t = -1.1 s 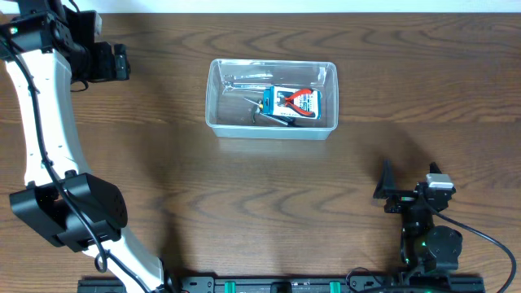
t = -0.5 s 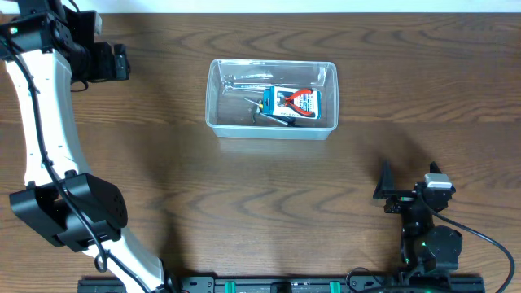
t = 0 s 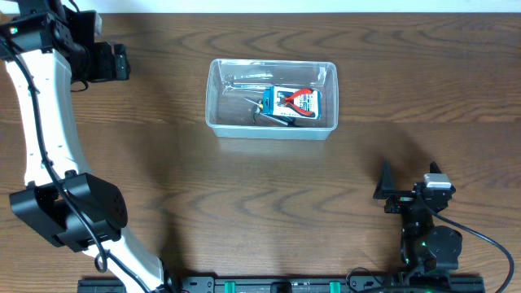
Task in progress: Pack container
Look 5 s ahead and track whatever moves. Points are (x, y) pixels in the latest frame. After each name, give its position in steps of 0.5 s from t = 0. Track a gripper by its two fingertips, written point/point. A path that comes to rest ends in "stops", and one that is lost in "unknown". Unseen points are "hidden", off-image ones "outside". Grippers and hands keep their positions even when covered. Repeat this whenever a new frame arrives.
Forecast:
robot's left gripper: (86, 75)/(129, 69) (86, 75)/(129, 69) (73, 63)/(121, 59) (103, 56)/(165, 71) (118, 95)/(177, 105) (125, 143)/(176, 148) (120, 151)/(169, 153) (126, 154)/(171, 152) (136, 167)/(176, 162) stops

